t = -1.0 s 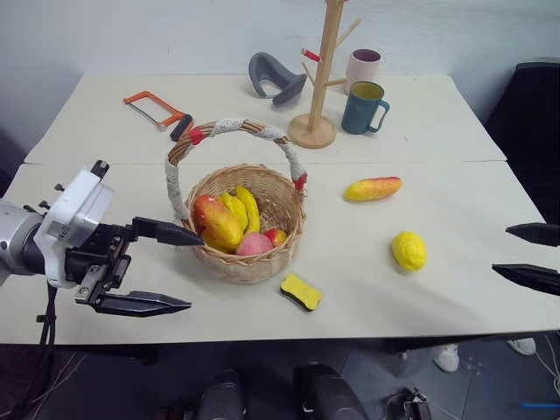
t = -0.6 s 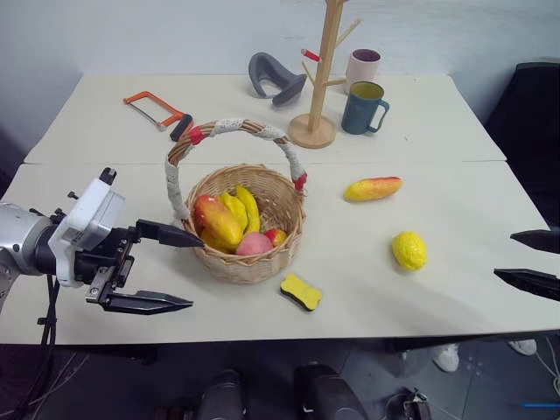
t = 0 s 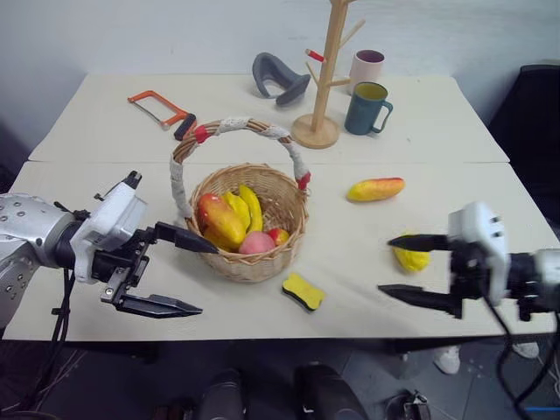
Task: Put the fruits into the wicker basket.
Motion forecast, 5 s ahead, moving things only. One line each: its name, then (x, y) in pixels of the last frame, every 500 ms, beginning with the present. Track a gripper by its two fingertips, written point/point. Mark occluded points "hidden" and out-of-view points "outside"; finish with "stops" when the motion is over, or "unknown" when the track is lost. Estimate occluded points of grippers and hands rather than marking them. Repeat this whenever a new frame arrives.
yellow and black sponge: (301, 292) (301, 292) (297, 285) (479, 218) (478, 251) hidden hidden hidden (476, 249) hidden hidden
yellow lemon: (409, 250) (409, 250) (409, 250) (409, 250) (409, 250) (409, 250) (358, 232) (293, 209) (264, 208) stops
yellow-red mango: (374, 188) (374, 188) (374, 188) (374, 188) (374, 188) (374, 188) (374, 187) (374, 185) (371, 184) (365, 183) (360, 182)
wicker basket: (240, 207) (240, 207) (240, 207) (240, 207) (240, 207) (240, 207) (238, 207) (235, 207) (232, 206) (227, 206) (223, 206)
left gripper: (219, 251)/(203, 311) (225, 247)/(207, 304) (228, 237)/(211, 295) (260, 208)/(242, 271) (263, 216)/(248, 277) (262, 218)/(250, 276) (236, 218)/(231, 274) (204, 220)/(206, 272) (198, 218)/(201, 270) (213, 217)/(214, 272) (227, 216)/(227, 274)
right gripper: (387, 242)/(377, 287) (313, 270)/(304, 311) (303, 281)/(296, 297) (482, 220)/(469, 230) (490, 244)/(471, 248) (441, 235)/(407, 240) (376, 222)/(346, 234) (304, 201)/(281, 221) (285, 190)/(266, 216) (321, 181)/(304, 209) (357, 171)/(342, 202)

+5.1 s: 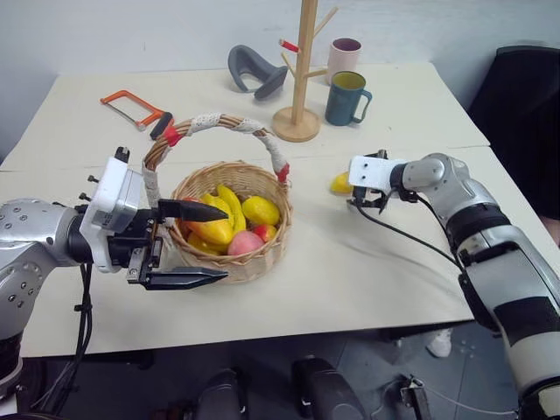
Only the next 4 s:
yellow lemon: (261, 211) (261, 211) (264, 210) (265, 211) (258, 208) (257, 205) (267, 204) (350, 195) (424, 189)
yellow-red mango: (359, 182) (353, 188) (299, 215) (239, 190) (236, 205) (236, 203) (247, 198) (333, 183) (408, 171)
wicker basket: (222, 206) (223, 205) (225, 204) (227, 205) (223, 203) (227, 197) (239, 187) (334, 175) (418, 165)
left gripper: (229, 216)/(228, 274) (222, 212)/(223, 269) (195, 206)/(198, 256) (194, 205)/(197, 256) (200, 203)/(203, 257) (211, 198)/(212, 252) (222, 194)/(222, 248) (236, 193)/(234, 247) (249, 191)/(244, 244)
right gripper: (362, 170)/(347, 201) (357, 179)/(347, 199) (304, 200)/(293, 227) (249, 171)/(233, 197) (282, 165)/(264, 193) (281, 157)/(259, 175) (291, 156)/(280, 161) (388, 155)/(374, 158) (478, 157)/(453, 162)

